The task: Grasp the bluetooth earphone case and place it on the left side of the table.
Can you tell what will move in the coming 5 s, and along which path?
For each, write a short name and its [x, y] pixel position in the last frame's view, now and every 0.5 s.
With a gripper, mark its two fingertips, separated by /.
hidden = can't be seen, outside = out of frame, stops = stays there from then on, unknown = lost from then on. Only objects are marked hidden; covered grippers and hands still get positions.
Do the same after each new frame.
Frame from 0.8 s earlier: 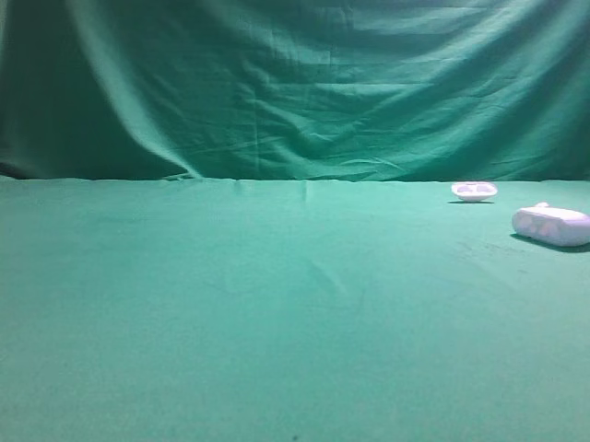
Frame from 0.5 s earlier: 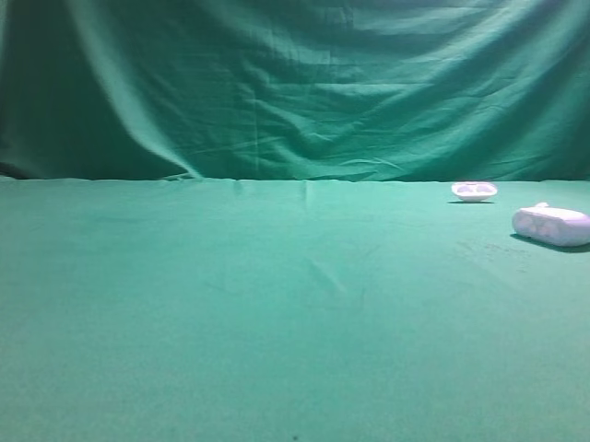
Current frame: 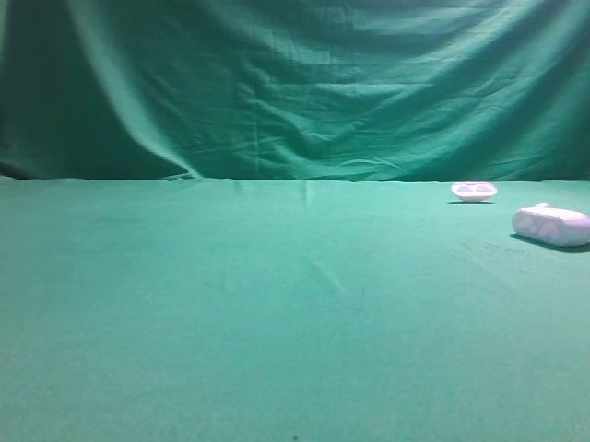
white earphone case: [552, 227] [552, 227] [552, 227] [552, 227] [552, 227] [552, 227] [550, 226] [463, 143] [240, 112] [122, 152] [79, 203]
black robot gripper: outside outside outside outside outside outside [517, 240]/[585, 233] [438, 152]/[491, 149] [212, 120]/[267, 121] [81, 124]/[160, 127] [20, 121]/[132, 125]

